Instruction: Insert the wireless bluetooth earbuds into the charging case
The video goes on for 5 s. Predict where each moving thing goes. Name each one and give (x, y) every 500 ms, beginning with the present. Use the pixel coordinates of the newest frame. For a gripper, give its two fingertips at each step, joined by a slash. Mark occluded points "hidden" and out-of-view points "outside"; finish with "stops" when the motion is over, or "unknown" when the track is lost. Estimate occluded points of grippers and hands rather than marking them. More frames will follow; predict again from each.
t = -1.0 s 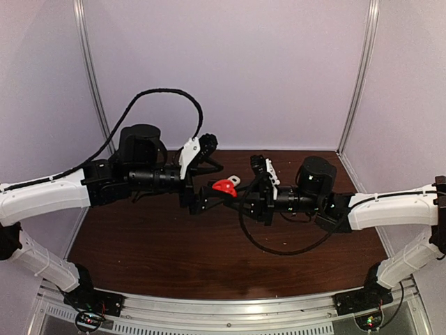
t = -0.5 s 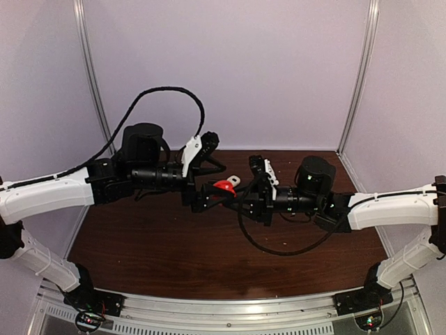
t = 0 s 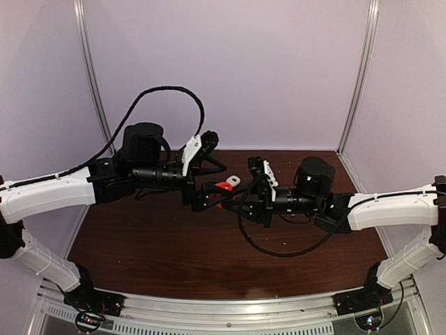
red earbud charging case: (223, 194) (222, 195) (222, 193) (225, 189) (226, 189) (226, 190) (225, 193) (225, 194) (224, 201) (206, 194) (196, 187)
robot's left gripper: (224, 168)/(232, 194) (226, 170)/(230, 199) (214, 171)/(218, 204) (220, 180)/(220, 211) (222, 180)/(222, 214) (225, 179)/(228, 214) (226, 182)/(229, 209) (227, 186)/(229, 210) (227, 186)/(229, 208) (204, 184)/(209, 200) (192, 185)/(201, 192)
robot's right gripper: (222, 206)/(223, 199) (221, 207)/(222, 200) (223, 204)/(223, 197) (225, 199)/(225, 192) (227, 196)/(227, 190) (226, 196)/(225, 192) (224, 197)/(223, 194) (225, 200)/(224, 197) (226, 200)/(224, 196) (250, 177)/(250, 167) (263, 175)/(268, 164)

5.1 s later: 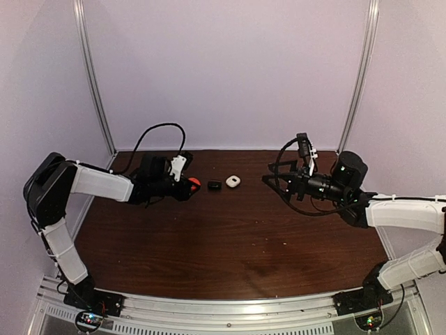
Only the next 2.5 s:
robot's left gripper: (190, 183)/(199, 188) (191, 184)/(201, 186) (192, 183)/(205, 186) (178, 157)/(198, 160) (142, 148)/(163, 149) (136, 183)/(157, 183)
robot's right gripper: (263, 177)/(269, 166) (263, 178)/(269, 167) (263, 178)/(271, 169) (267, 163)/(281, 159) (284, 155)/(303, 156) (280, 188)/(299, 187)

